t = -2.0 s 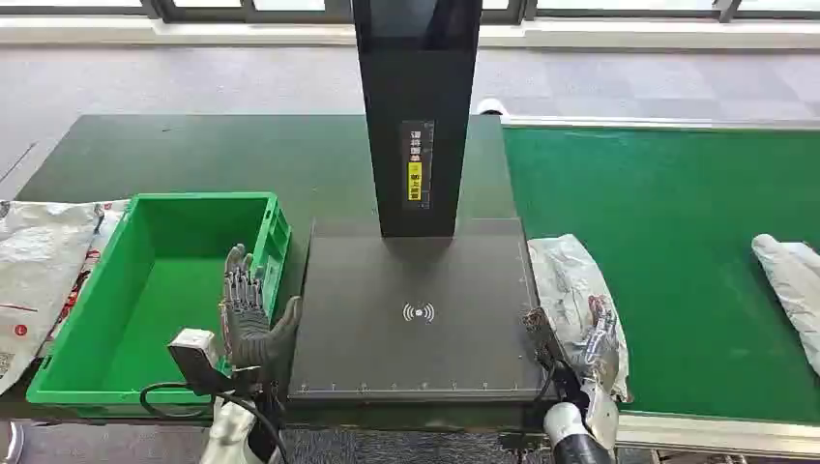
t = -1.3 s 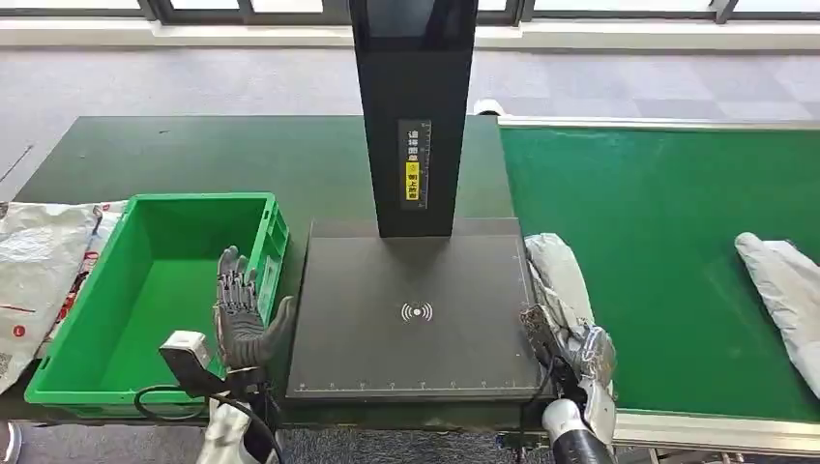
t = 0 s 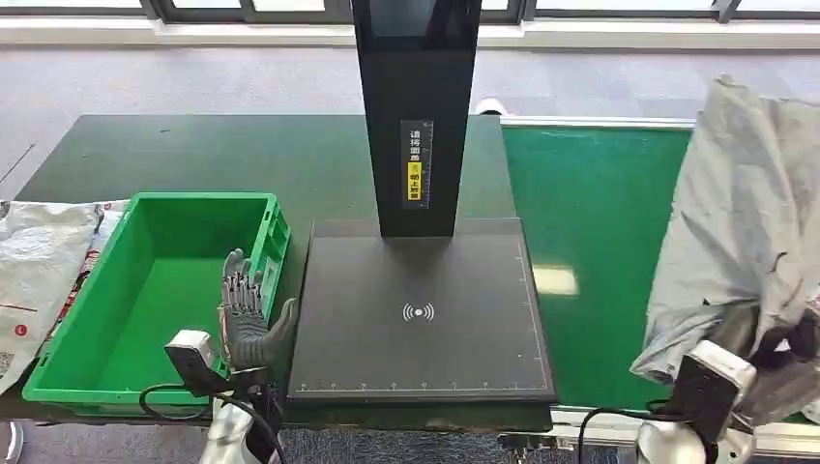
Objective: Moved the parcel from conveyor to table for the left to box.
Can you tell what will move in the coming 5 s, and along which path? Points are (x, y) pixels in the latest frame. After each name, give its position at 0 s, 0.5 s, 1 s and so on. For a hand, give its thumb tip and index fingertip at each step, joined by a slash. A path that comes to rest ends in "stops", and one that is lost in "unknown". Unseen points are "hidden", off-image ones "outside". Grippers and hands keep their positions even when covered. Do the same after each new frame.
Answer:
crumpled grey mailer bag: (739, 246) (455, 269) (445, 294) (436, 305) stops
long grey mailer with red print: hidden (778, 327) (770, 327) (761, 327) (752, 327) (745, 327) (738, 327) (730, 326) (721, 325) (711, 324) (701, 324)
left robot hand: (293, 301)/(238, 251) (297, 297)/(246, 245) (297, 297)/(246, 245) (297, 296)/(245, 244) (293, 296)/(240, 245) (291, 296)/(237, 245) (289, 295)/(234, 246) (322, 304)/(273, 246) (379, 320)/(340, 245) (414, 328)/(386, 251) (417, 324)/(398, 268)
right robot hand: (743, 308)/(791, 318) (461, 282)/(479, 273) (450, 296)/(461, 285) (437, 295)/(450, 287) (440, 288)/(448, 271) (450, 293)/(484, 255) (462, 300)/(530, 240) (488, 298)/(583, 234) (525, 290)/(641, 236) (548, 286)/(676, 237) (549, 286)/(677, 238)

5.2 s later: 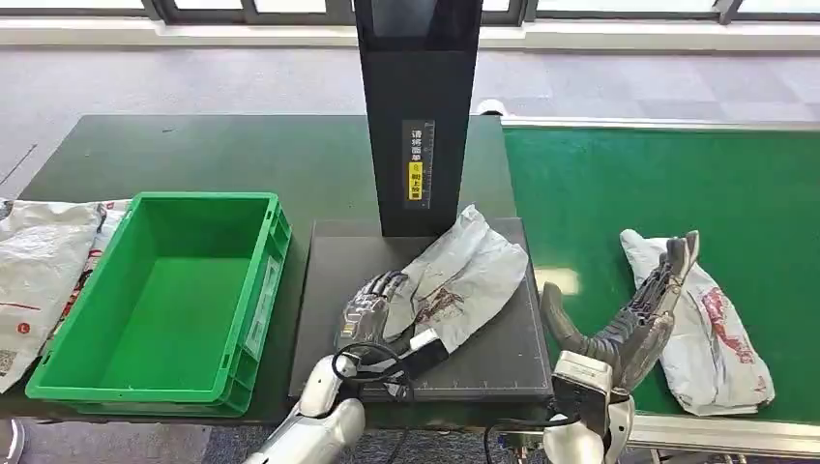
crumpled grey mailer bag: (436, 301) (434, 292) (390, 257) (282, 183) (197, 144) (172, 166) (175, 211) (149, 249) (125, 256) (131, 278) (145, 319)
long grey mailer with red print: (697, 324) (687, 324) (677, 324) (667, 323) (657, 322) (645, 321) (634, 320) (624, 320) (613, 320) (603, 319) (594, 319)
left robot hand: (418, 323)/(404, 274) (414, 320)/(400, 285) (367, 296)/(349, 271) (252, 242)/(224, 220) (166, 213)/(133, 194) (149, 226)/(119, 209) (157, 251)/(131, 236) (137, 277)/(111, 264) (114, 281)/(86, 267) (108, 282)/(55, 278) (106, 286)/(8, 302)
right robot hand: (550, 286)/(678, 238) (550, 286)/(678, 239) (554, 287)/(680, 242) (560, 290)/(685, 249) (565, 294)/(690, 255) (571, 297)/(697, 261) stops

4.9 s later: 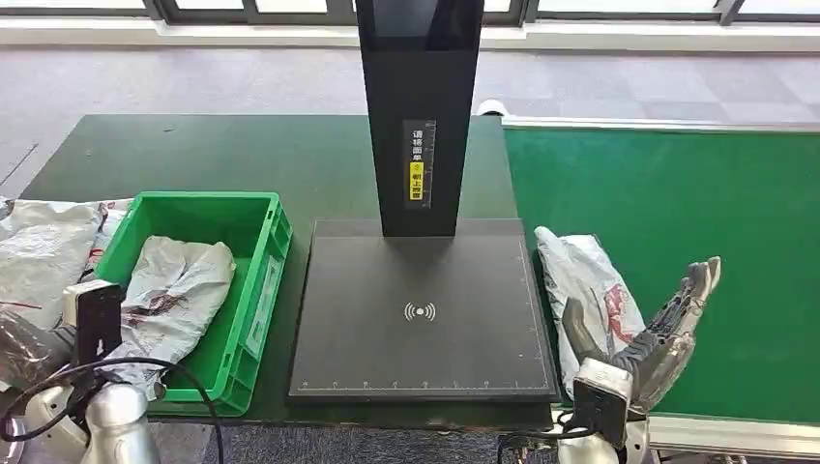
long grey mailer with red print: (596, 319) (588, 319) (581, 319) (580, 319) (582, 319) (577, 319) (564, 317) (515, 310) (466, 304) (437, 302) (437, 306)
wide white mailer with red logo: hidden hidden hidden hidden hidden (817, 257) (816, 262) (813, 270) (810, 278) (807, 287) (805, 296)
left robot hand: (102, 288)/(6, 308) (122, 278)/(14, 281) (141, 267)/(21, 254) (172, 259)/(57, 233) (204, 255)/(102, 219) (207, 254)/(106, 218) (209, 257)/(108, 220) (222, 259)/(127, 219) (235, 261)/(147, 218) (243, 263)/(159, 218) (243, 263)/(159, 218)
right robot hand: (571, 300)/(698, 264) (588, 299)/(694, 268) (605, 298)/(690, 272) (595, 301)/(653, 277) (571, 308)/(603, 289) (564, 320)/(593, 312) (556, 319)/(585, 309) (517, 313)/(543, 298) (478, 307)/(501, 286) (454, 305)/(474, 281) (454, 309)/(470, 285)

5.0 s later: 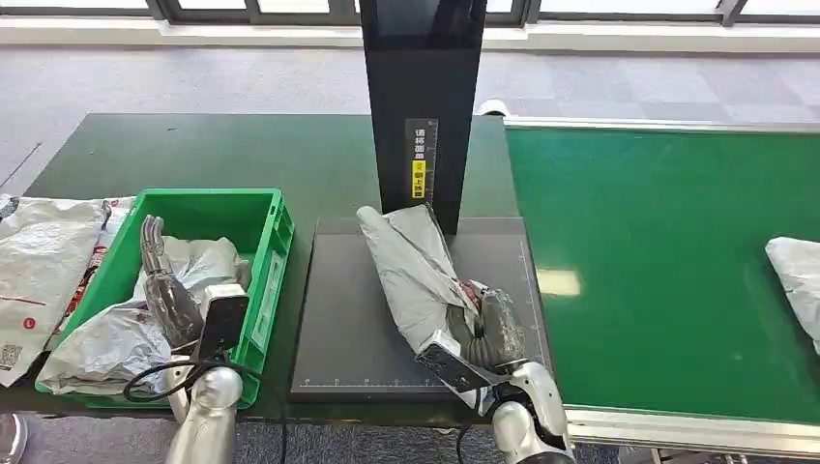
long grey mailer with red print: (437, 306) (442, 315) (447, 323) (450, 326) (452, 327) (452, 327) (452, 327) (451, 325) (449, 321) (446, 317) (394, 285)
wide white mailer with red logo: (805, 296) (802, 305) (799, 314) (797, 319) (793, 320) (787, 320) (781, 320) (773, 320) (766, 320) (759, 319) (751, 319)
left robot hand: (243, 263)/(159, 218) (241, 265)/(154, 219) (238, 267)/(150, 220) (238, 267)/(150, 220) (290, 261)/(214, 205) (309, 263)/(234, 204) (412, 302)/(368, 222) (477, 333)/(458, 255) (477, 342)/(465, 288) (477, 351)/(473, 321) (433, 319)/(430, 292)
right robot hand: (454, 309)/(470, 285) (453, 313)/(482, 267) (452, 318)/(495, 250) (465, 332)/(514, 242) (651, 285)/(815, 292) (689, 291)/(818, 335) (711, 293)/(818, 343) (721, 294)/(818, 342) (720, 294)/(818, 341) (719, 295)/(818, 339) (710, 296)/(817, 333)

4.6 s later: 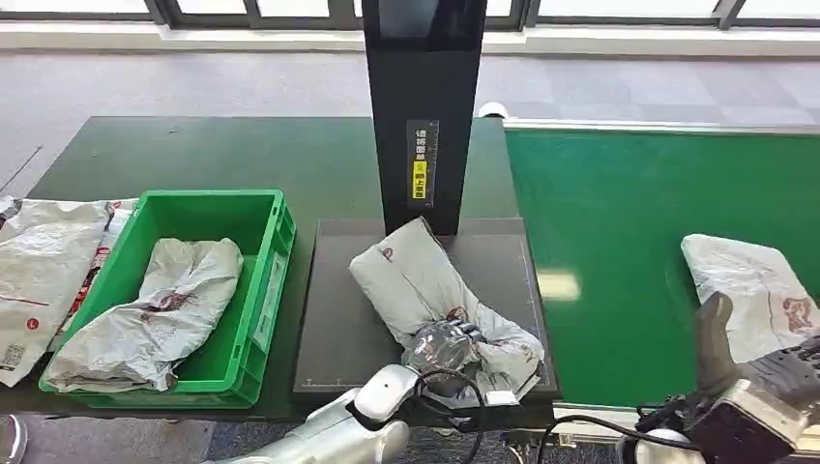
long grey mailer with red print: (446, 317) (381, 277) (315, 238) (250, 199) (192, 264) (169, 278) (140, 274) (142, 283) (154, 291) stops
wide white mailer with red logo: (757, 319) (750, 319) (743, 319) (735, 319) (725, 319) (719, 319) (710, 319) (701, 319) (692, 319) (682, 318) (672, 318)
left robot hand: (477, 353)/(474, 328) (422, 311)/(419, 283) (368, 269)/(363, 238) (314, 227)/(307, 194) (261, 245)/(241, 222) (231, 255)/(211, 235) (204, 249)/(183, 227) (207, 248)/(157, 204) (217, 250)/(146, 193) (211, 254)/(131, 192) (201, 253)/(115, 189)
right robot hand: (719, 295)/(818, 338) (708, 296)/(817, 332) (697, 297)/(815, 325) (685, 299)/(814, 318) (668, 302)/(805, 306) (657, 304)/(791, 302) (645, 302)/(783, 293) (641, 302)/(781, 288) (634, 301)/(771, 286) (626, 300)/(758, 283) (624, 300)/(755, 283)

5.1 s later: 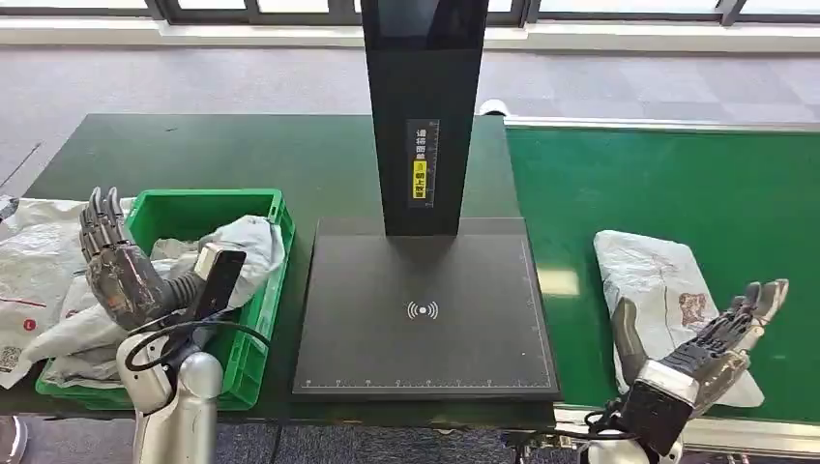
wide white mailer with red logo: (670, 318) (659, 318) (649, 317) (640, 317) (629, 317) (619, 317) (607, 315) (598, 314) (597, 313) (607, 302) (622, 282)
left robot hand: (200, 253)/(114, 188) (201, 242)/(109, 190) (211, 237)/(123, 189) (249, 242)/(166, 181) (291, 268)/(225, 183) (309, 287)/(258, 185) (309, 292)/(258, 190) (310, 295)/(255, 197) (310, 294)/(253, 198) (318, 298)/(266, 207) (332, 304)/(285, 215)
right robot hand: (624, 300)/(755, 283) (623, 300)/(755, 283) (617, 302)/(740, 280) (602, 312)/(705, 275) (614, 313)/(700, 272) (620, 311)/(685, 281) (592, 318)/(637, 294) (588, 313)/(620, 299) (587, 307)/(616, 291) (609, 296)/(638, 281) (633, 293)/(670, 278)

